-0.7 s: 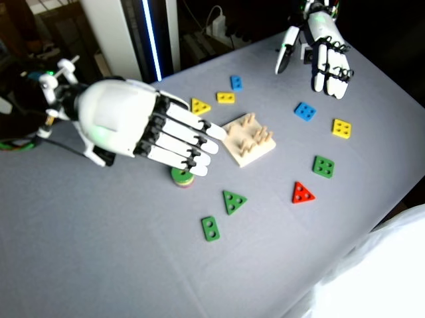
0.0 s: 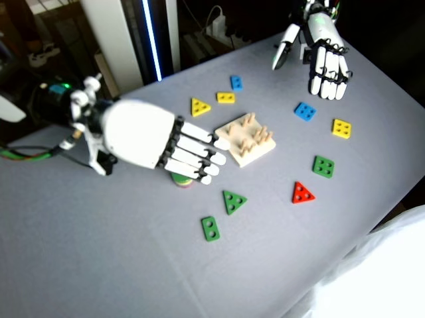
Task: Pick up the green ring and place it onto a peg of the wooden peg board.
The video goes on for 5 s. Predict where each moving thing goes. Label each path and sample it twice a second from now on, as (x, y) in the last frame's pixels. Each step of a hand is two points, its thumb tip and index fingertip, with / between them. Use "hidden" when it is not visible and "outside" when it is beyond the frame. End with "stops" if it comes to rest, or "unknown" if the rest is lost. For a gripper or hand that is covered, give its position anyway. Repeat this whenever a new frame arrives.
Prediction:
left hand: (187, 136)/(228, 146) (184, 148)/(221, 160) (182, 161)/(213, 173) (180, 167)/(205, 180) (179, 168)/(199, 179) (191, 155)/(209, 163) (210, 131)/(228, 138) (226, 112)/(244, 116) (229, 114)/(246, 118) (230, 116)/(245, 119) (231, 118)/(246, 121)
right hand: (274, 68)/(314, 93) (275, 69)/(318, 95) (275, 69)/(322, 96) (276, 70)/(323, 97) (276, 69)/(322, 97) (276, 69)/(322, 97) (276, 68)/(322, 96) (276, 67)/(323, 95) (277, 67)/(325, 93) stops

